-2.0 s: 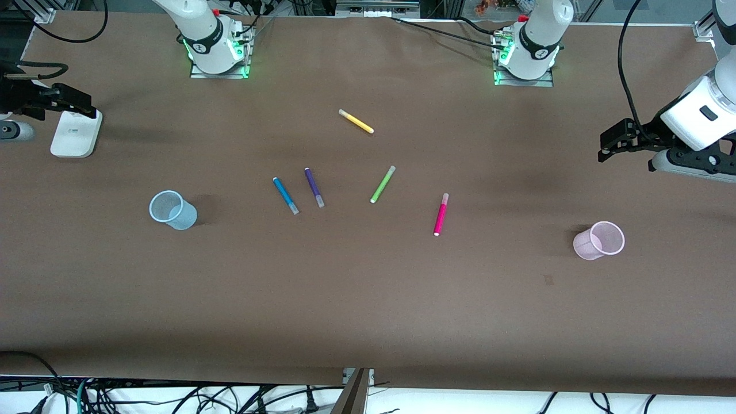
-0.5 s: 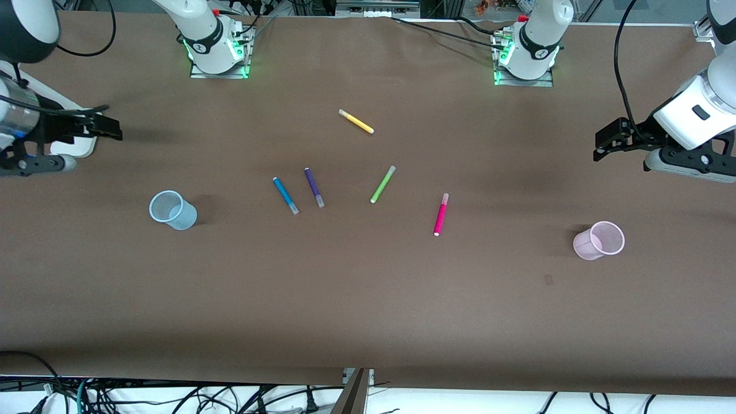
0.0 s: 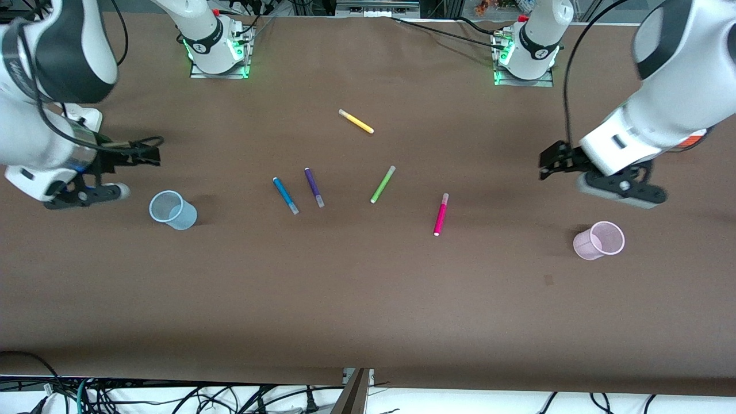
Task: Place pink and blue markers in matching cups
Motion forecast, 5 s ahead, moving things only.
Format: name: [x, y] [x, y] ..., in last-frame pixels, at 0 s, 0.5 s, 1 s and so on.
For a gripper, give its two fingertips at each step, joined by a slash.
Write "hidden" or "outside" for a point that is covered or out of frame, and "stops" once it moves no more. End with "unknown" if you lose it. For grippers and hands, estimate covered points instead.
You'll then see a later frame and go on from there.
blue marker: [285, 195] [285, 195] [285, 195] [285, 195] [285, 195] hidden hidden hidden hidden hidden [188, 215]
pink marker: [440, 214] [440, 214] [440, 214] [440, 214] [443, 215] [448, 218] [458, 220] hidden hidden hidden hidden
robot's left gripper: [544, 175]/[586, 186] [464, 199]/[501, 208] [448, 212]/[480, 221] [437, 208]/[467, 217] [435, 206]/[461, 213] [445, 211]/[451, 212] [469, 209]/[475, 210] [557, 194]/[563, 197] [648, 209]/[654, 214] [648, 225]/[653, 231] [637, 235]/[641, 241]
robot's right gripper: [113, 168]/[155, 162] [190, 198]/[226, 187] [238, 210]/[270, 196] [254, 210]/[284, 196] [268, 215]/[295, 201] [277, 215]/[303, 201] [279, 214]/[301, 204] [287, 212]/[292, 209] [262, 219]/[267, 216] [212, 227]/[216, 222] [193, 220]/[195, 214]

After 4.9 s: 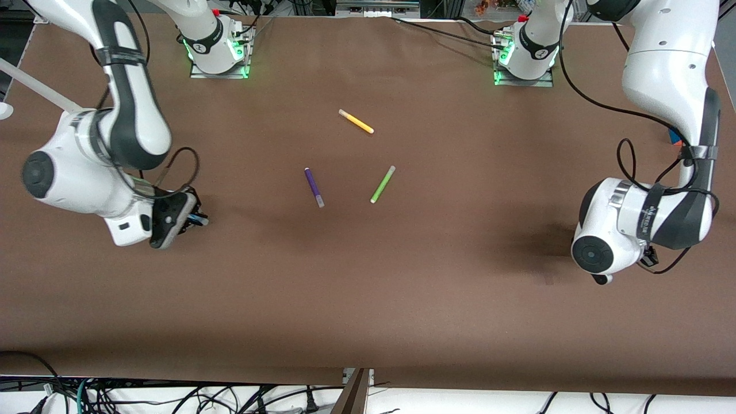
blue marker: [193, 216] [176, 210] stops
robot's left gripper: [643, 233]/[647, 239] [632, 232]/[642, 248] [632, 224]/[651, 251] [596, 199]/[635, 220] [547, 181]/[589, 190] [550, 173]/[594, 175] [582, 169]/[626, 170] [597, 165]/[642, 170] stops
robot's right gripper: [200, 223]/[203, 217] [188, 217]/[190, 211] [178, 212]/[179, 206] [173, 209]/[174, 202] [174, 205]/[174, 199] [174, 212]/[175, 195] [158, 226]/[163, 191] [130, 227]/[143, 197] [108, 207]/[137, 189] [102, 171]/[143, 163] [65, 127]/[110, 123]

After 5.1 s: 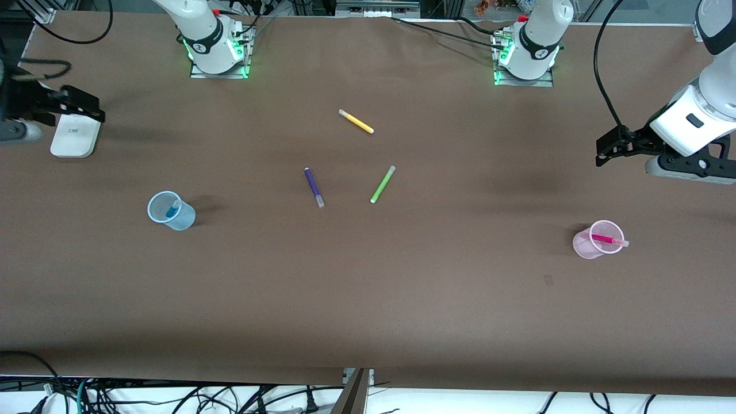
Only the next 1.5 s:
robot's right gripper: [56, 122]/[101, 118] [48, 108]/[94, 107] [55, 108]/[101, 109] [54, 110]/[100, 110]

